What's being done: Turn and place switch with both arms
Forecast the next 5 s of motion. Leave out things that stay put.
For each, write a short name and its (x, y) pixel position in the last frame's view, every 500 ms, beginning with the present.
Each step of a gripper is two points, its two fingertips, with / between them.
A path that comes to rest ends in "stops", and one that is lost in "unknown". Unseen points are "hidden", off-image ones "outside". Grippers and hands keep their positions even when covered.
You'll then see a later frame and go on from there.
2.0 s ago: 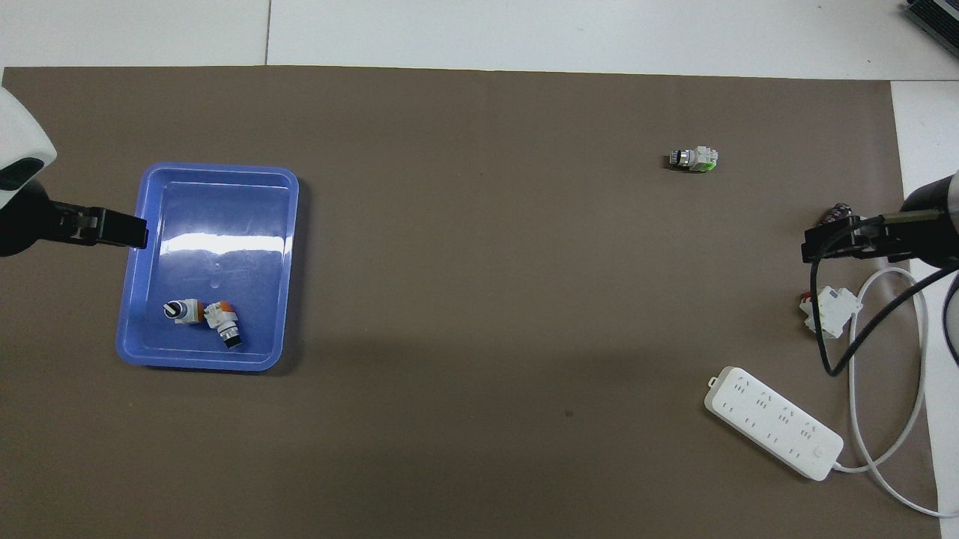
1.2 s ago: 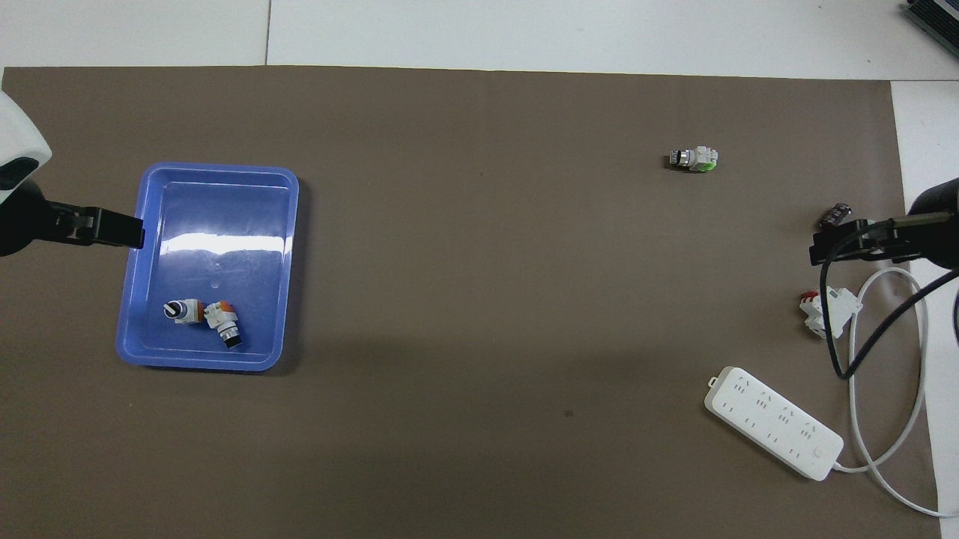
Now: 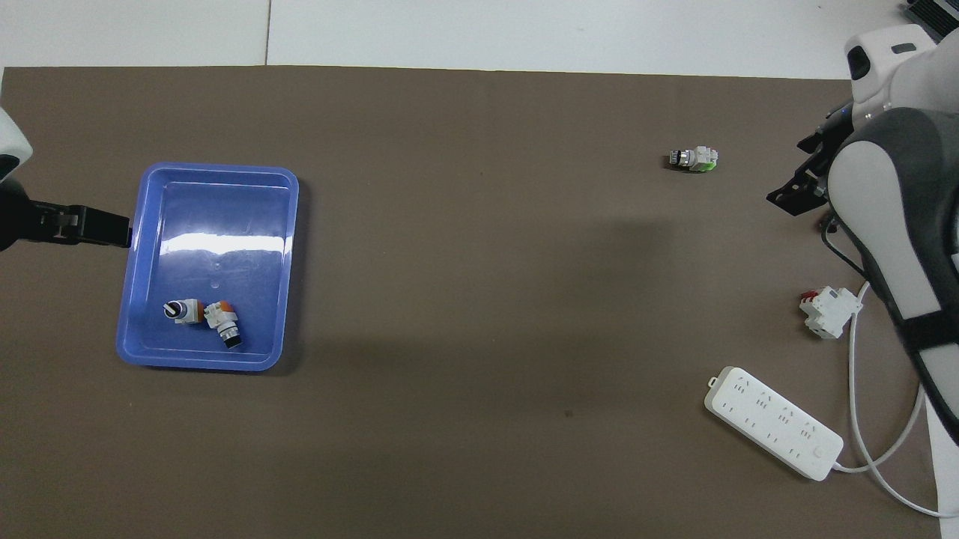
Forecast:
white switch with black knob: (694, 159) (694, 159) (694, 159) (694, 159) (693, 161) (688, 158) (681, 192) (625, 252) (579, 286) (533, 293) (503, 293)
robot's left gripper: (121, 236)/(36, 232) (121, 236)/(36, 232) (121, 237)/(36, 232) (122, 243)/(37, 238) (122, 241)/(36, 242) (122, 242)/(36, 242) (116, 241)/(30, 243) (116, 242)/(30, 243) (126, 242)/(41, 243) (188, 249)/(112, 248) (300, 275)/(243, 276)
robot's right gripper: (799, 150)/(771, 198) (749, 126)/(740, 177) (720, 124)/(715, 172) (699, 134)/(699, 181) (692, 149)/(695, 183) (683, 156)/(684, 172) (678, 185)/(680, 205) (620, 246)/(625, 268) (580, 279)/(586, 303) (517, 290)/(519, 314) (496, 280)/(494, 304)

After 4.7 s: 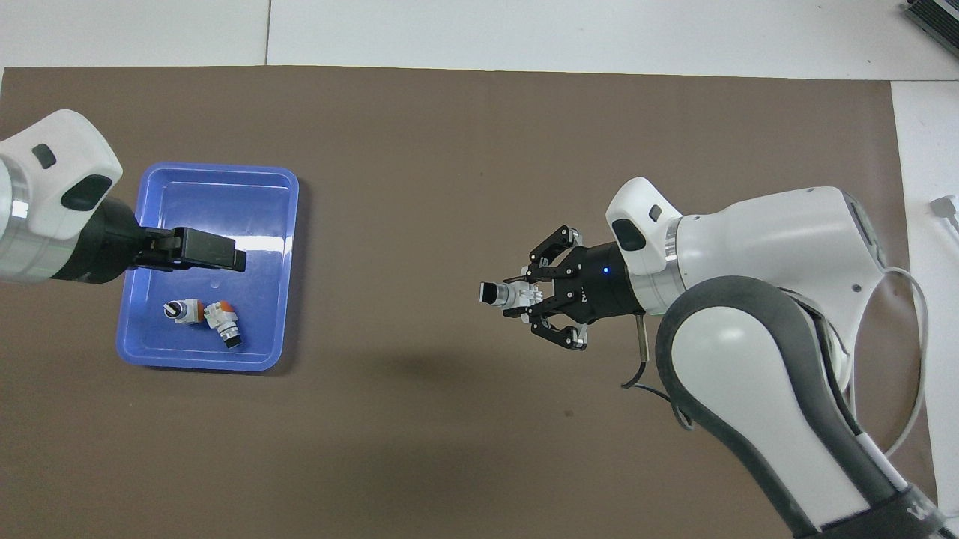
robot's left gripper: (239, 260)/(172, 261) (352, 277)/(305, 278) (452, 294)/(420, 288) (459, 275)/(435, 271) (470, 272)/(449, 268) (479, 281)/(465, 277) (475, 280)/(466, 277) (474, 282)/(468, 279) (476, 285)/(470, 285) (476, 286)/(471, 291) (475, 286)/(472, 294)

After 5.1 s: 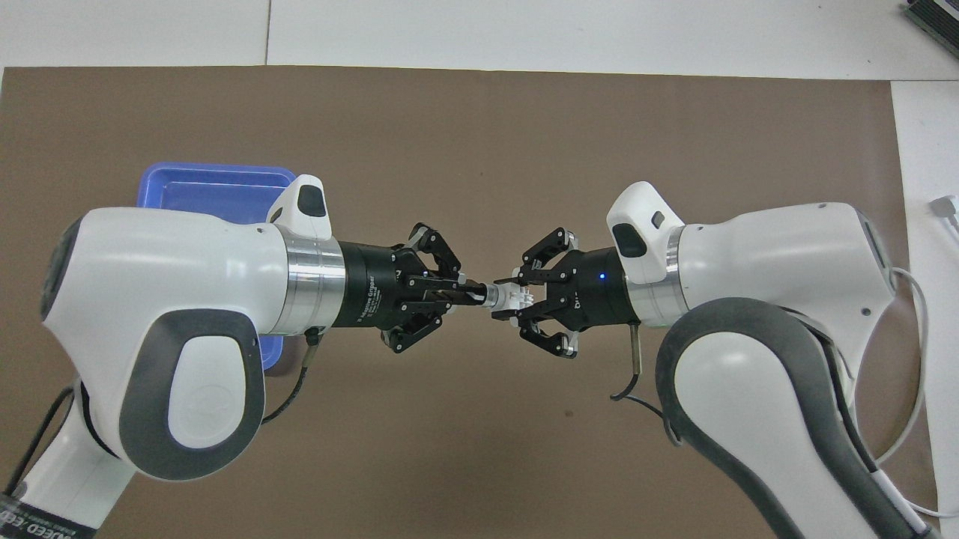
white switch with black knob: (502, 296) (502, 296) (496, 299) (461, 296) (370, 290) (269, 293) (227, 303) (246, 331) stops
robot's left gripper: (474, 285)/(472, 294) (473, 286)/(471, 294) (470, 288)/(466, 296) (448, 284)/(444, 291) (351, 271)/(346, 276) (245, 279)/(238, 280) (208, 289)/(201, 290) (221, 279)/(179, 279) (169, 266)/(115, 264) (120, 276)/(56, 273) (135, 232)/(66, 229)
robot's right gripper: (498, 286)/(497, 311) (497, 286)/(496, 311) (494, 288)/(493, 314) (513, 261)/(510, 331) (570, 238)/(564, 306) (650, 214)/(621, 273) (725, 183)/(666, 222) (820, 173)/(743, 188) (862, 218)/(780, 217) (876, 231)/(795, 227) (883, 234)/(804, 226)

